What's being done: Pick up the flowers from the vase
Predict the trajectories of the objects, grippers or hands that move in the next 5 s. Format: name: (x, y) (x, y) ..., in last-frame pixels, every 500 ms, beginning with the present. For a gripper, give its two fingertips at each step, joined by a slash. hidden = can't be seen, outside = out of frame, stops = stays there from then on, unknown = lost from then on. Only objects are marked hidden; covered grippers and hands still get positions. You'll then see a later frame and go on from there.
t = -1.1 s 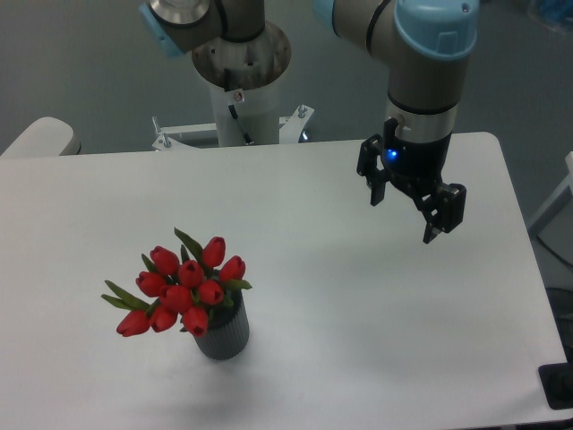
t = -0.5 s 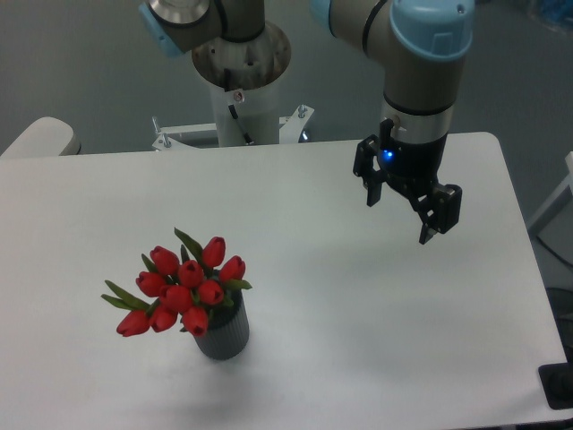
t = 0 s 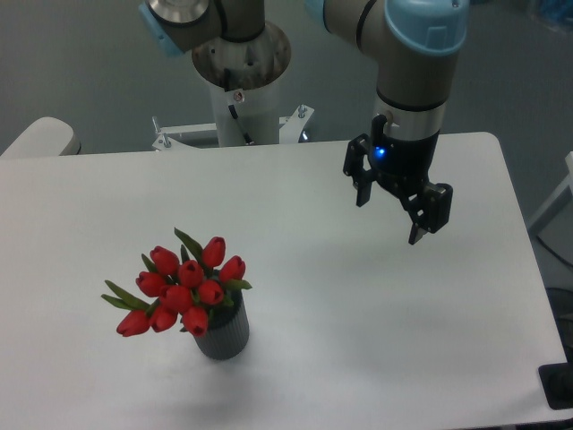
gripper: (414, 238)/(365, 203) (394, 248)/(343, 214) (376, 245)/(324, 215) (342, 258)/(288, 229) (301, 268)/(251, 234) (277, 286)/(231, 249) (251, 308)/(208, 269) (238, 319)/(198, 278) (233, 318)/(194, 277) (227, 319)/(192, 283) (217, 317)/(194, 293)

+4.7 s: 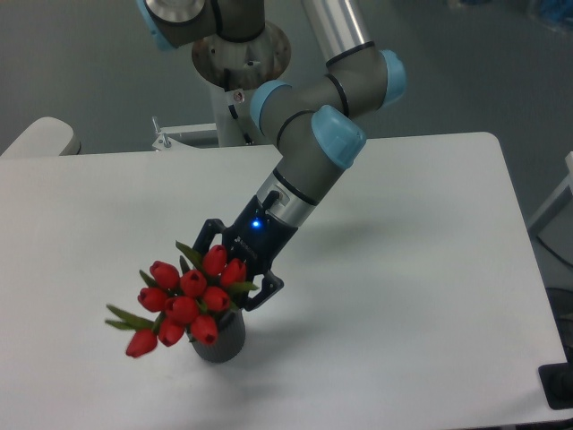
red tulip bouquet: (186, 300) (186, 299) (184, 294) (179, 281) (182, 269) (185, 256) (195, 239) (244, 222) (342, 228) (379, 225) (390, 219)
gripper: (220, 318)/(192, 289) (215, 315)/(196, 294) (215, 310)/(196, 290) (207, 296)/(188, 277) (209, 285)/(187, 266) (213, 277)/(189, 258) (218, 263)/(196, 246) (250, 248)/(226, 231) (344, 259)/(320, 244) (383, 249)/(359, 235) (379, 249)/(355, 235)

